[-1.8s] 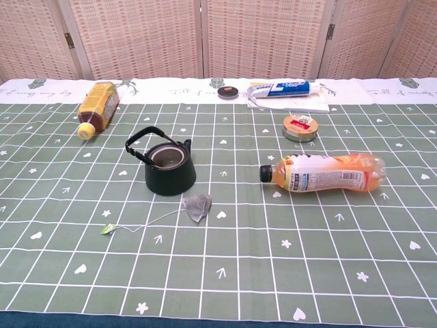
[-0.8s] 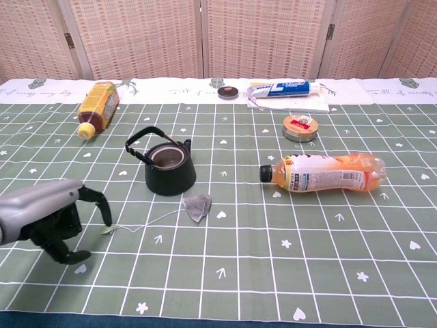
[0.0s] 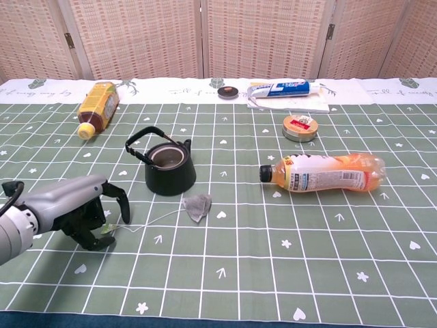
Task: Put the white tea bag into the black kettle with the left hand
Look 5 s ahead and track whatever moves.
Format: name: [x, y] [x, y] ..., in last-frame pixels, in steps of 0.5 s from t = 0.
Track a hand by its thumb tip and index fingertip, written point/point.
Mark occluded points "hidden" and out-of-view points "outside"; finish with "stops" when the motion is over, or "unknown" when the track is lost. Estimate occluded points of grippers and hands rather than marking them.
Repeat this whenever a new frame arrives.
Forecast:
white tea bag: [197, 207] [197, 207] [196, 207] [192, 208] [189, 209] [180, 204] [141, 157] [146, 134] [166, 129] [171, 127] [169, 132]
left robot hand: [113, 239]/[127, 222] [112, 235]/[124, 224] [108, 231]/[117, 224] [102, 222]/[110, 221] [101, 201]/[107, 205] [113, 152]/[119, 157] [125, 87]/[131, 94] [127, 51]/[134, 59] [129, 63]/[135, 71] [132, 73]/[138, 80] [134, 71]/[140, 78]

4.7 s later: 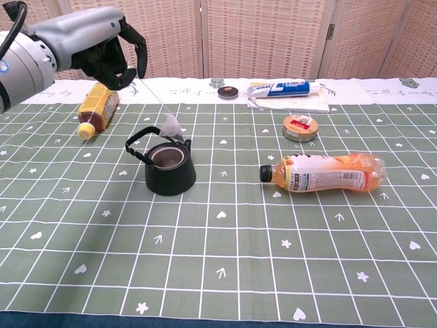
white tea bag: [171, 128] [168, 135] [161, 149] [160, 153] [160, 153] [160, 153] [160, 153] [160, 154] [162, 163] [163, 169] [163, 169]
left robot hand: [135, 70]/[141, 77] [133, 71]/[139, 78] [122, 81]/[128, 88] [122, 127]/[129, 133] [136, 179]/[157, 136] [132, 190]/[152, 118] [150, 177]/[163, 135] [154, 185]/[166, 140] [149, 193]/[163, 148] [142, 188]/[159, 141] [137, 148]/[150, 97]

